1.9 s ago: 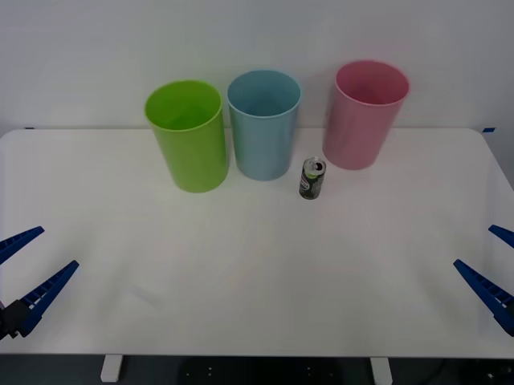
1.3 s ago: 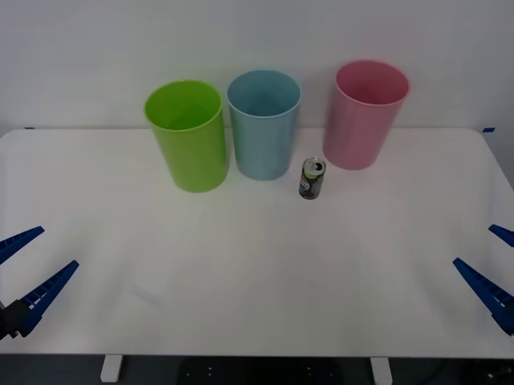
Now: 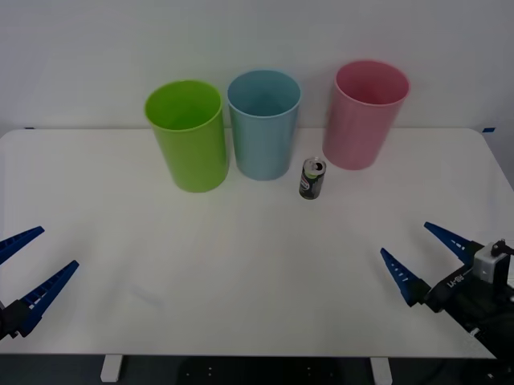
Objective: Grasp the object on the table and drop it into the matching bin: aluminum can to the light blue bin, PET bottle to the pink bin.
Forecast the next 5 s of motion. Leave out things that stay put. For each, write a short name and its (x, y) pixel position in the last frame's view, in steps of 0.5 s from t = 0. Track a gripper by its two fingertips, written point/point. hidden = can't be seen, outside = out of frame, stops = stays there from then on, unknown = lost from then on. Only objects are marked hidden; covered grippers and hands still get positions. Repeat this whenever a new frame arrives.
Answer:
black Pepsi can: (312, 178) (312, 178) (312, 178) (312, 178) (312, 178) (312, 178) (312, 178) (312, 178) (311, 178) (319, 176) (336, 172)
robot's right gripper: (384, 248)/(424, 225) (360, 235)/(401, 215) (340, 227)/(380, 209) (324, 218)/(363, 201) (311, 208)/(349, 192) (300, 199)/(337, 184) (292, 189)/(328, 175) (289, 184)/(325, 170) (298, 181)/(316, 174) (308, 173)/(310, 172) (328, 168)/(330, 167)

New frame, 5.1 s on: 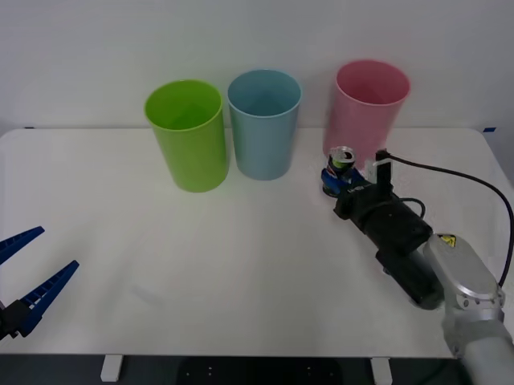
black Pepsi can: (338, 172) (340, 143) (341, 114) (335, 85) (313, 61) (295, 52) (283, 57) (271, 62) hidden hidden hidden
robot's right gripper: (329, 167)/(331, 166) (334, 149)/(336, 148) (334, 113)/(337, 112) (320, 80)/(322, 79) (301, 56)/(303, 56) (279, 46)/(281, 45) (259, 41)/(261, 40) (252, 43)/(264, 40) (239, 46)/(279, 34) (252, 43)/(292, 33) (275, 63)/(315, 47)

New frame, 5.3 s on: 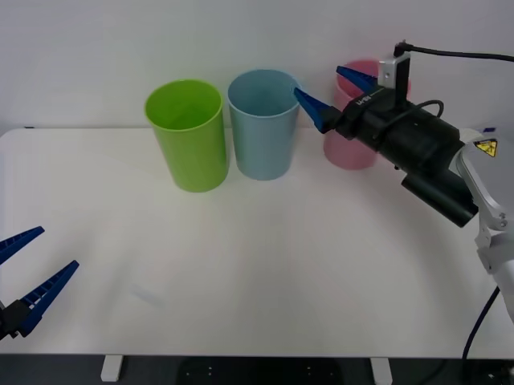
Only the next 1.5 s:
robot's right gripper: (298, 89)/(337, 70) (341, 137)/(380, 113) (377, 180)/(412, 149) (407, 222)/(441, 186)

